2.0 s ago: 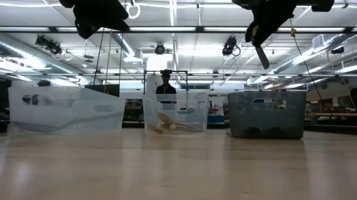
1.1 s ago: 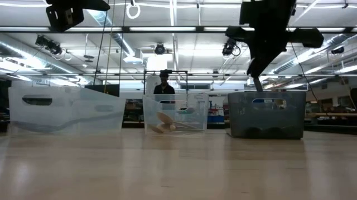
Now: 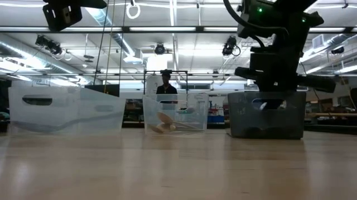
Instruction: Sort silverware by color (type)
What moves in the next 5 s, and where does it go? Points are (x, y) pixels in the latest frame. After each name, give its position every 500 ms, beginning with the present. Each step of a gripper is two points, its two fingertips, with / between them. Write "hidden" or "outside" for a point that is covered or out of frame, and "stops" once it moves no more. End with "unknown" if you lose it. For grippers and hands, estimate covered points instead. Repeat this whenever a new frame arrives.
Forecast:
robot's left gripper: (106, 3)/outside (107, 4)/outside (112, 6)/outside outside outside outside outside outside outside (92, 18)/(89, 11) (98, 30)/(96, 25)
robot's right gripper: (264, 116)/(264, 116) (269, 126)/(263, 124) (264, 109)/(254, 105) (254, 66)/(248, 65) (256, 25)/(254, 29) outside outside outside outside outside outside

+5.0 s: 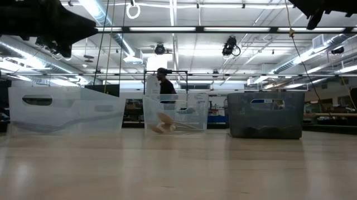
robot's left gripper: (98, 30)/(96, 24) (101, 48)/(100, 43) (100, 54)/(100, 49) (100, 57)/(99, 53) stops
robot's right gripper: outside outside/(283, 6) (282, 9)/(278, 18) (280, 18)/(276, 28) (274, 35)/(274, 43) stops

